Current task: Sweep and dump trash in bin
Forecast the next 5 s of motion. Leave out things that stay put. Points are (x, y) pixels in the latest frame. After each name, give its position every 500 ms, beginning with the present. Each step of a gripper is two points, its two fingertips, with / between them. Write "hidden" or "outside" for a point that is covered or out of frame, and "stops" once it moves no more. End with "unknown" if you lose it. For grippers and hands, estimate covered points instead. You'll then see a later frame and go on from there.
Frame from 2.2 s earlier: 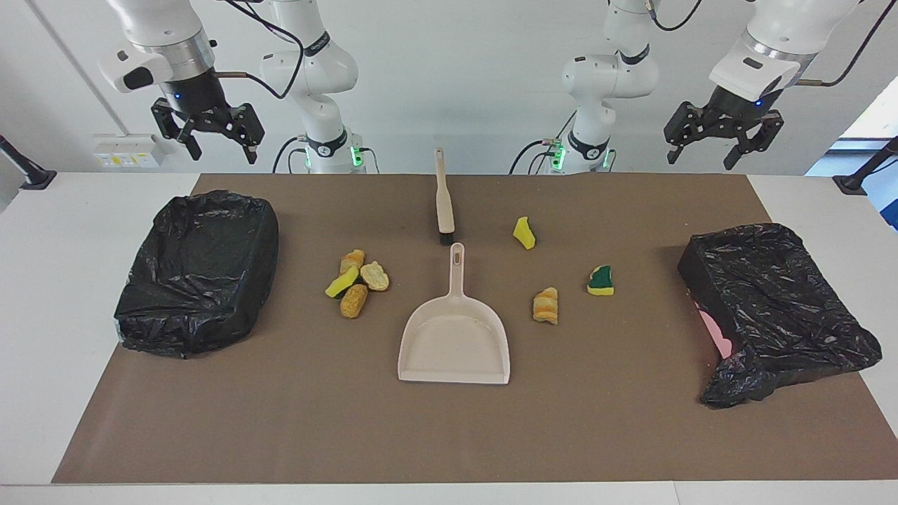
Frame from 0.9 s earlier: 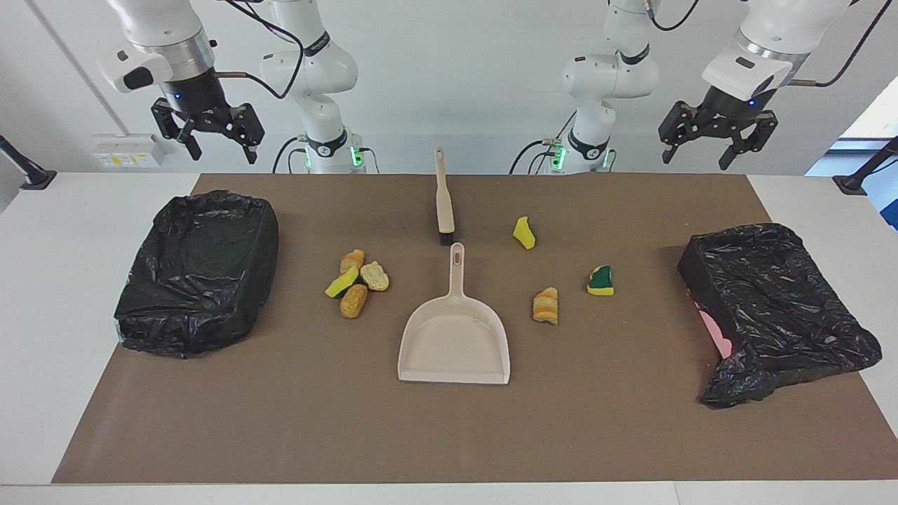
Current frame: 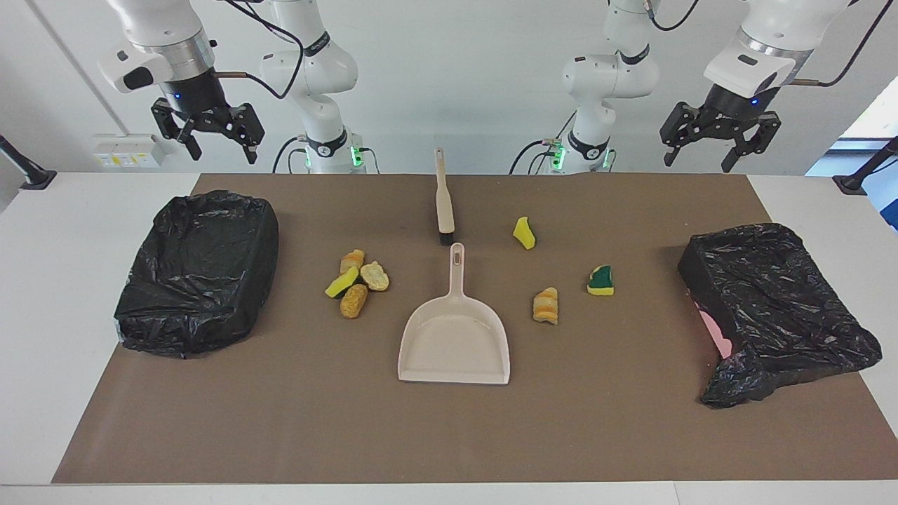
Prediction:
robot's left gripper: (671, 162)/(725, 167) (671, 162)/(725, 167) (672, 162)/(726, 167) (672, 162)/(726, 168) (672, 163)/(726, 168) (667, 163)/(720, 168) (579, 160)/(626, 170) (493, 181)/(532, 185) (437, 175)/(471, 178) (427, 164)/(459, 166) (426, 170)/(452, 171)

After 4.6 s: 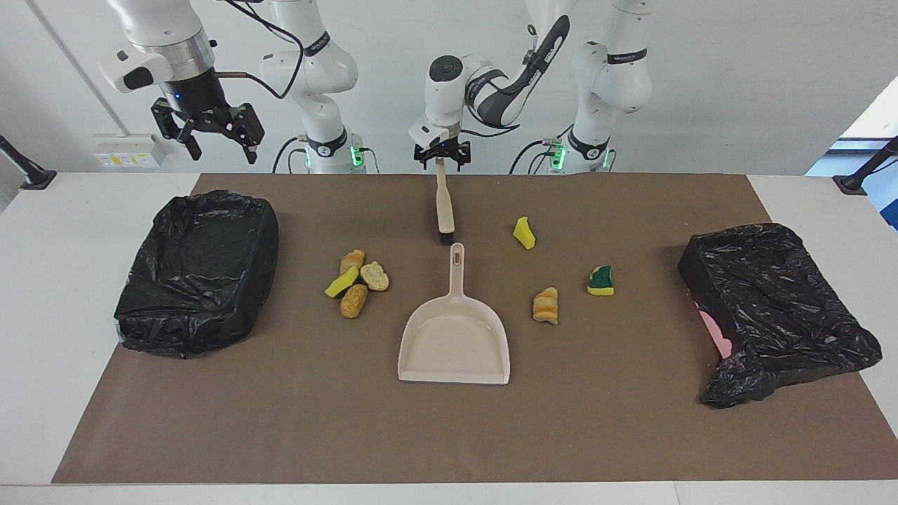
beige hand brush: (443, 199) (443, 199) (450, 202) (488, 212) (548, 232) (599, 233) (638, 234) (641, 235) (622, 248) (591, 253) (577, 246)
green and yellow sponge piece: (600, 281) (600, 281) (600, 281) (600, 281) (600, 281) (600, 281) (600, 281) (600, 281) (600, 281) (581, 282) (565, 279)
robot's left gripper: (425, 167)/(455, 168) (427, 169)/(453, 170) (439, 169)/(448, 169) (473, 175)/(482, 174) (525, 196)/(535, 193) (573, 197)/(583, 193) (604, 203)/(612, 198) (605, 203)/(613, 198) (594, 215)/(603, 211) (568, 213)/(577, 210) (554, 206)/(564, 204)
robot's right gripper: (200, 157)/(251, 161) (193, 152)/(244, 156) (214, 149)/(266, 151) (289, 181)/(335, 184) (361, 221)/(405, 225) (410, 251)/(450, 254) (434, 257)/(472, 258) (435, 262)/(470, 263) (449, 267)/(457, 267) (450, 264)/(454, 264) (440, 263)/(454, 263)

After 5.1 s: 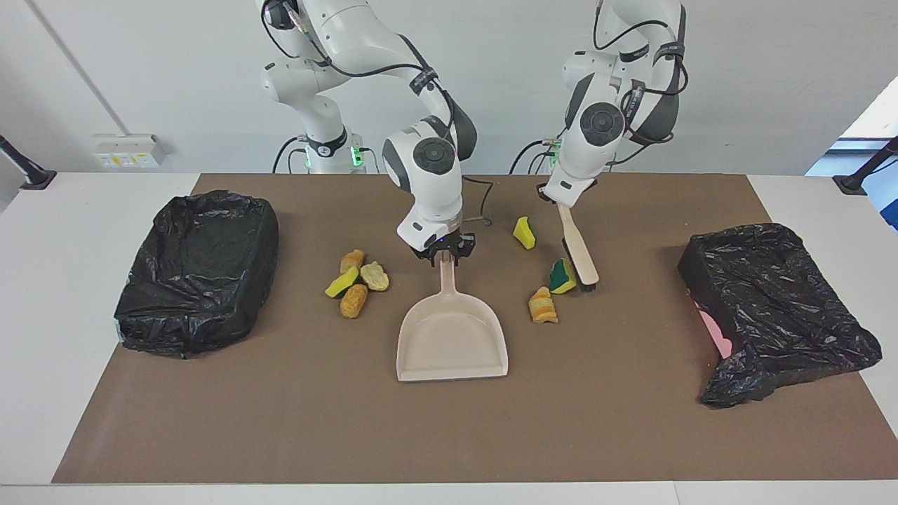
beige hand brush: (575, 244) (555, 214) (533, 201) (525, 202) (533, 223) (538, 244) (534, 254) (526, 253) (502, 246) (489, 237) (532, 259)
beige dustpan: (450, 327) (450, 327) (449, 326) (434, 300) (427, 280) (425, 267) (435, 263) stops
yellow sponge piece: (523, 233) (523, 233) (523, 233) (523, 233) (527, 248) (528, 264) (521, 273) (511, 272) (489, 265) (472, 256) (470, 255)
green and yellow sponge piece: (563, 278) (564, 278) (564, 278) (564, 278) (564, 279) (557, 285) (539, 298) (524, 304) (500, 303) stops
striped croissant piece: (543, 306) (543, 306) (543, 306) (543, 306) (543, 306) (539, 309) (528, 317) (518, 326) (513, 333) stops
robot's left gripper: (554, 201)/(564, 198) (520, 179)/(528, 174) (495, 176)/(501, 170) (484, 181)/(489, 174) (490, 206)/(494, 199) (500, 229)/(504, 222) (497, 227)/(504, 222) (497, 220)/(505, 217) (488, 209)/(497, 209) (484, 193)/(493, 194) (527, 204)/(537, 206)
robot's right gripper: (435, 265)/(455, 264) (424, 272)/(462, 270) (436, 275)/(450, 274) (406, 246)/(419, 242) (357, 236)/(368, 227) (371, 247)/(376, 236) (379, 253)/(382, 243) (389, 251)/(392, 240) stops

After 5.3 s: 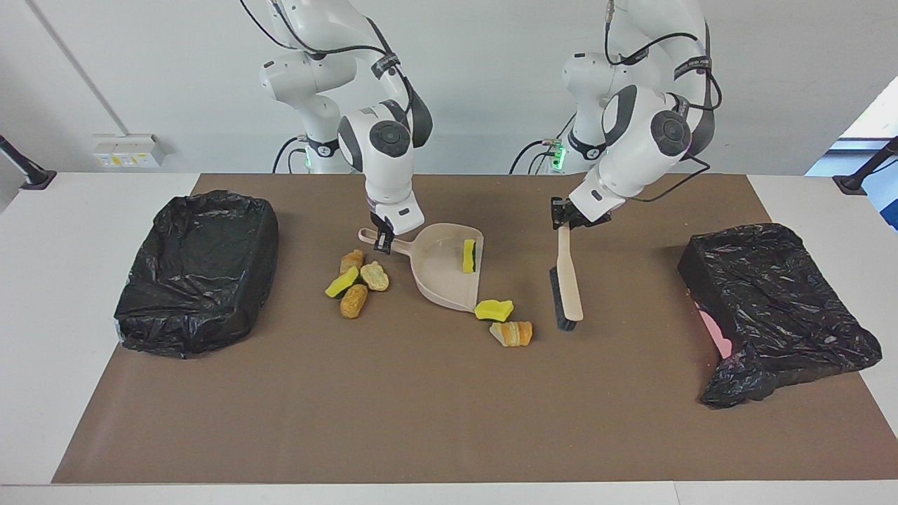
beige hand brush: (565, 276) (568, 322) (531, 305) (492, 267) (472, 237) (486, 216) (495, 203) (493, 191) (479, 180) stops
beige dustpan: (439, 262) (439, 262) (439, 262) (439, 262) (439, 262) (439, 262) (409, 261) (341, 250) (232, 228) (168, 225) (158, 227)
yellow sponge piece: (470, 255) (470, 255) (470, 255) (466, 253) (452, 244) (454, 244) (428, 241) (368, 230) (270, 211) (209, 210) (198, 209)
green and yellow sponge piece: (494, 310) (494, 310) (488, 302) (467, 274) (453, 259) (457, 264) (430, 264) (362, 252) (254, 230) (194, 230) (194, 231)
striped croissant piece: (512, 334) (512, 334) (501, 329) (468, 311) (452, 288) (450, 283) (418, 280) (343, 269) (226, 246) (169, 244) (177, 245)
robot's left gripper: (557, 229)/(567, 230) (564, 275)/(574, 277) (540, 265)/(549, 269) (515, 227)/(523, 233) (498, 204)/(505, 210) (508, 175)/(516, 180) (512, 171)/(522, 172) (484, 153)/(493, 153) (473, 150)/(481, 149) stops
robot's right gripper: (385, 253)/(389, 243) (385, 253)/(389, 243) (386, 253)/(389, 243) (386, 253)/(390, 243) (386, 253)/(390, 243) (386, 253)/(390, 243) (367, 253)/(372, 243) (281, 228)/(289, 217) (157, 194)/(169, 184) (93, 195)/(104, 185) (81, 206)/(88, 195)

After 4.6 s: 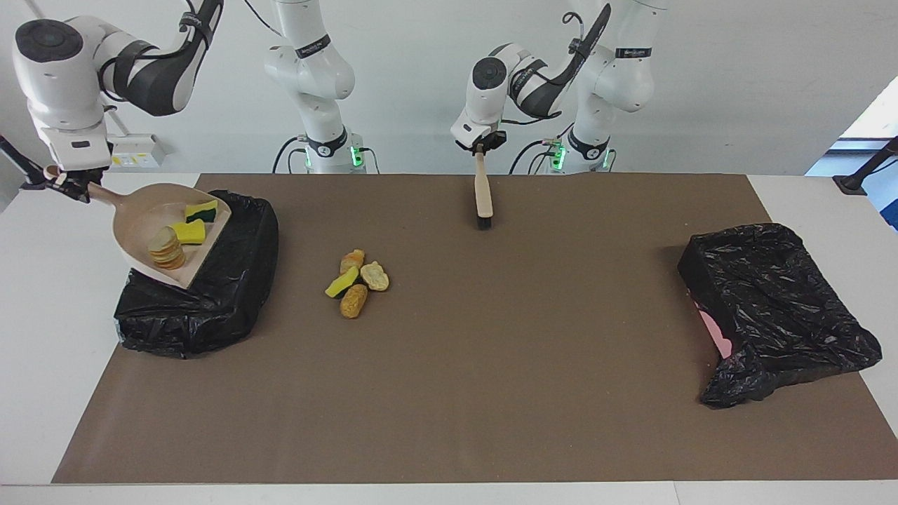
beige dustpan: (160, 227) (157, 226) (147, 227) (147, 220) (162, 201) (197, 215) (270, 257) (369, 303) (457, 332) (507, 335) (507, 336)
yellow sponge piece: (201, 212) (198, 208) (196, 213) (217, 221) (224, 217) hidden (212, 223) stops
green and yellow sponge piece: (188, 233) (196, 230) (190, 232) (214, 241) (222, 237) hidden (202, 247) stops
striped croissant piece: (166, 247) (182, 244) (183, 248) (223, 268) (223, 268) hidden (223, 268) stops
robot's left gripper: (473, 153)/(481, 152) (467, 157)/(484, 156) (486, 189)/(522, 189) (549, 177)/(594, 180) (593, 166)/(642, 168) (619, 173)/(668, 176) (681, 165)/(732, 168) (702, 157)/(755, 161) (711, 142)/(764, 146) stops
robot's right gripper: (84, 199)/(94, 189) (83, 210)/(88, 198) (69, 216)/(72, 204) (75, 202)/(78, 190) (81, 171)/(85, 159) (100, 149)/(114, 142) (218, 204)/(234, 199) (351, 241)/(366, 240) (455, 273)/(469, 273) (495, 280)/(508, 280) (488, 278)/(514, 277)

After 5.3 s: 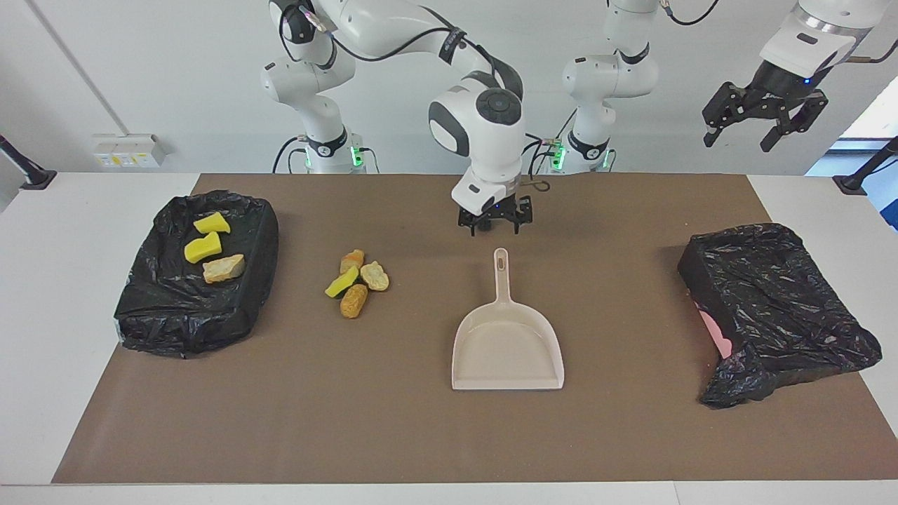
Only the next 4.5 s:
beige hand brush: hidden (481, 185) (481, 185) (481, 185) (481, 185) (480, 189) (435, 191) (363, 208) (312, 246) (335, 260)
beige dustpan: (507, 337) (507, 337) (507, 337) (507, 337) (507, 337) (507, 337) (507, 337) (507, 337) (504, 338) (494, 322)
robot's left gripper: (712, 142)/(765, 146) (712, 143)/(765, 146) (711, 143)/(765, 146) (711, 142)/(764, 146) (643, 141)/(695, 148) (522, 213)/(565, 219) (484, 260)/(523, 262) (484, 277)/(520, 278) (496, 282)/(515, 283) (509, 268)/(522, 271)
robot's right gripper: (474, 233)/(513, 232) (463, 168)/(500, 165) (469, 168)/(501, 164) (462, 162)/(493, 161) (469, 164)/(486, 163) (470, 166)/(478, 166) (431, 158)/(440, 157) (356, 173)/(366, 174) (308, 213)/(319, 214) (323, 226)/(333, 227)

